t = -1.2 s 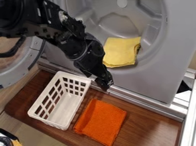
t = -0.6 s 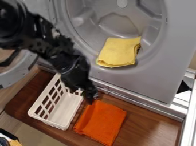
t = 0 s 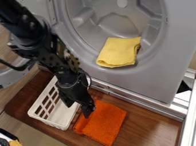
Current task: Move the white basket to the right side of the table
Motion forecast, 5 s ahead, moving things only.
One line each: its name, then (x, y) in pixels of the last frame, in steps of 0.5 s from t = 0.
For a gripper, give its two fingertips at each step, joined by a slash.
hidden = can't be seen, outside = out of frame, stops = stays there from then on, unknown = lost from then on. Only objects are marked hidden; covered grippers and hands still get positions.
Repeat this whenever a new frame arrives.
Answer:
white plastic basket: (59, 101) (59, 101) (58, 100) (62, 99) (75, 92) (102, 96) (128, 109) (137, 120) (142, 123) (147, 123) (147, 123)
black robot gripper: (69, 107)/(87, 118) (69, 108)/(85, 116) (70, 108)/(81, 113) (76, 105)/(81, 107) (92, 98)/(97, 100) (120, 103)/(126, 106) (144, 117)/(152, 120) (153, 129)/(162, 132) (151, 126)/(170, 133) (150, 116)/(179, 128) (153, 110)/(183, 123)

